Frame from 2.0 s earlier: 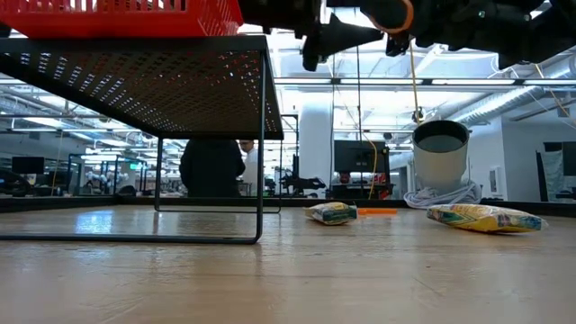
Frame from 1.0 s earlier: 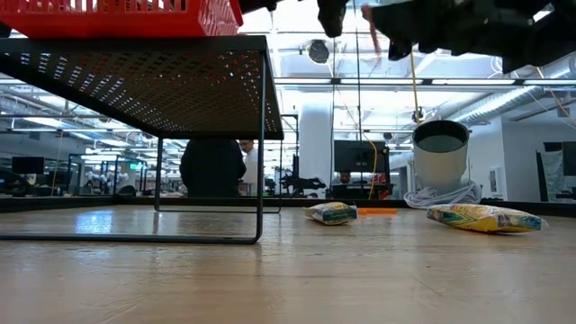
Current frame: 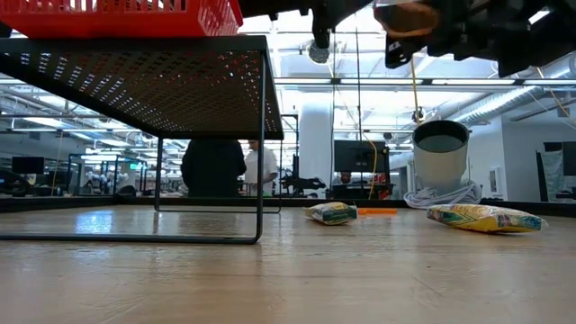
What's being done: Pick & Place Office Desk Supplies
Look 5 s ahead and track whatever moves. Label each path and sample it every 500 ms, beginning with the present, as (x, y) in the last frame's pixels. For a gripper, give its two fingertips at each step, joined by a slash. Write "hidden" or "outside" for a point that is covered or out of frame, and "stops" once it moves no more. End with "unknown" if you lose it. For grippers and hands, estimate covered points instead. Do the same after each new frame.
orange rubber band: (407, 19) (392, 16) (389, 20) (390, 6) (389, 5) (386, 3) (374, 2) (343, 1) (260, 3) (254, 22) hidden
robot's left gripper: outside (381, 4)/outside (383, 1)/outside outside outside outside outside outside outside (260, 33)/(260, 33) (227, 22)/(227, 21)
robot's right gripper: (377, 14)/(377, 14) outside outside outside outside outside outside (384, 17)/(378, 31) (385, 21)/(379, 34) stops

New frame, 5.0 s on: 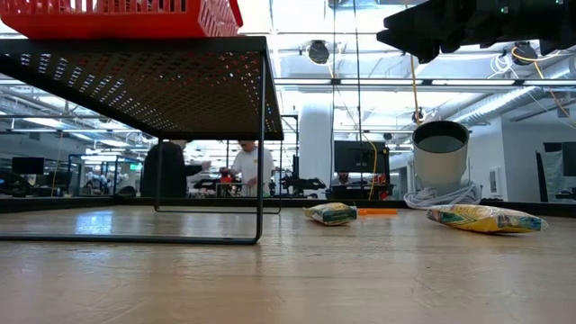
orange rubber band: (378, 212) (378, 212) (378, 212) (378, 212) (378, 212) (378, 212) (378, 212) (378, 212) (378, 212) (380, 212) (364, 150)
robot's left gripper: (227, 22)/(227, 21) (223, 33)/(222, 22) (218, 49)/(218, 22) (219, 37)/outside (218, 28)/(210, 6) outside (194, 41)/(195, 22) (194, 53)/(198, 36) (194, 54)/(198, 37) (194, 55)/(198, 36) (195, 52)/(199, 31)
robot's right gripper: (384, 23)/(379, 35) (384, 23)/(379, 35) (384, 23)/(379, 36) (384, 23)/(379, 36) (384, 24)/(379, 36) (381, 32)/(378, 43) (362, 117)/(366, 120) (380, 203)/(383, 198) (387, 219)/(388, 217) (386, 213)/(386, 213) (365, 135)/(365, 135)

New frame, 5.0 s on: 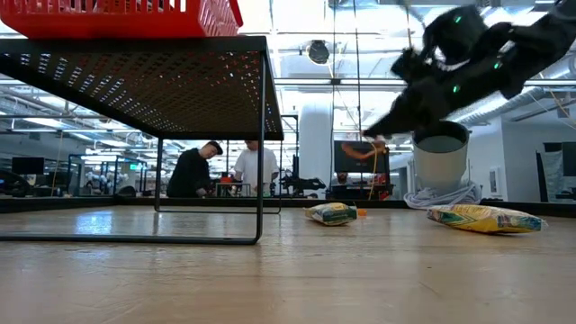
orange rubber band: (364, 150) (364, 76) (366, 46) (366, 25) (358, 11) (351, 5) (347, 6) (342, 11) hidden hidden hidden
robot's left gripper: (195, 52)/(199, 31) (210, 25)/outside (267, 8)/outside (324, 3)/outside (333, 9)/outside (331, 13)/outside (331, 11)/outside (334, 3)/(335, 1) outside (243, 14)/(243, 13) (218, 24)/(218, 23)
robot's right gripper: (365, 135)/(365, 135) (367, 62)/(367, 62) (368, 35)/(368, 35) outside outside outside outside outside (365, 8)/(354, 25) (377, 5)/(364, 22) (375, 14)/(364, 29)

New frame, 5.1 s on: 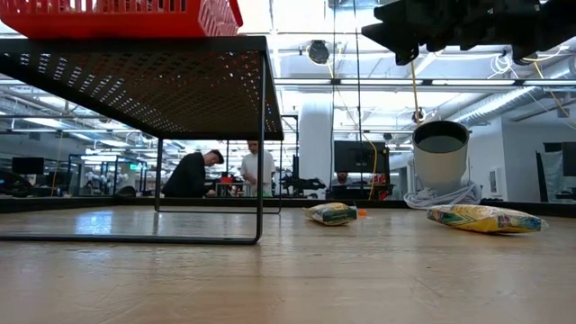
yellow snack packet: (486, 218) (486, 218) (486, 218) (481, 217) (467, 216) (454, 214) (439, 212) (424, 211) (415, 208) (405, 205) (381, 166)
robot's left gripper: (217, 21)/(216, 20) (217, 35)/(217, 24) (213, 48)/(213, 22) (222, 27)/(220, 2) (232, 35)/(233, 11) (239, 40)/(242, 19) (239, 41)/(241, 21) (239, 42)/(241, 22) (239, 41)/(241, 22) (239, 41)/(241, 21) (245, 28)/(248, 4)
robot's right gripper: (375, 14)/(364, 29) (375, 15)/(364, 30) (375, 15)/(364, 30) (383, 44)/(372, 64) (481, 128)/(466, 159) (516, 201)/(498, 221) (421, 176)/(421, 176) (434, 197)/(430, 199) (437, 235)/(437, 228) (424, 221)/(423, 218) (388, 170)/(386, 168)

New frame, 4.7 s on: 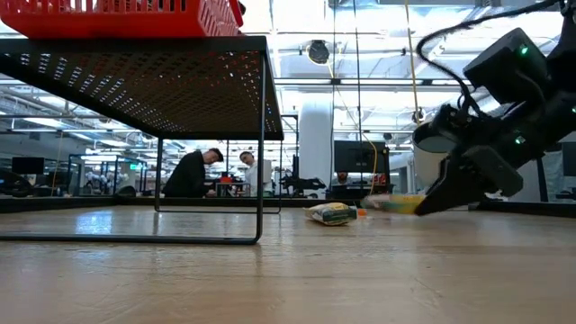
yellow snack packet: (401, 203) (368, 141) (335, 78) (313, 32) (311, 21) (311, 23) hidden hidden hidden hidden hidden
robot's left gripper: (242, 35)/(244, 13) (248, 19)/outside (266, 2)/outside (295, 21)/outside (294, 24)/outside (295, 25)/(301, 9) (292, 16)/(295, 7) outside outside outside outside
robot's right gripper: (417, 213)/(416, 210) (372, 126)/(371, 123) (348, 73)/(350, 67) (318, 48)/(320, 41) (318, 33)/(322, 26) (318, 40)/(321, 33) (329, 40)/(335, 39) (380, 73)/(387, 73) (399, 78)/(406, 79) stops

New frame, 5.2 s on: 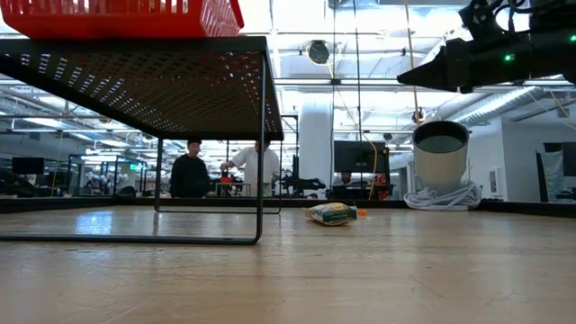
orange rubber band: (351, 212) (351, 212) (351, 212) (351, 210) (352, 207) (351, 193) (348, 133) (347, 77) (337, 34) (315, 10) (292, 6)
robot's left gripper: outside outside outside (212, 1)/outside (215, 5)/outside (217, 8)/outside (220, 19)/outside (234, 18)/outside (285, 11)/outside (292, 5)/outside (286, 17)/(296, 1)
robot's right gripper: (399, 78)/(406, 79) (385, 72)/(386, 79) (361, 174)/(366, 173) (352, 215)/(356, 213) (361, 223)/(361, 223) (356, 188)/(356, 187) (356, 126)/(356, 126) (354, 66)/(354, 66) (355, 26)/(355, 26) (322, 5)/(322, 6) outside

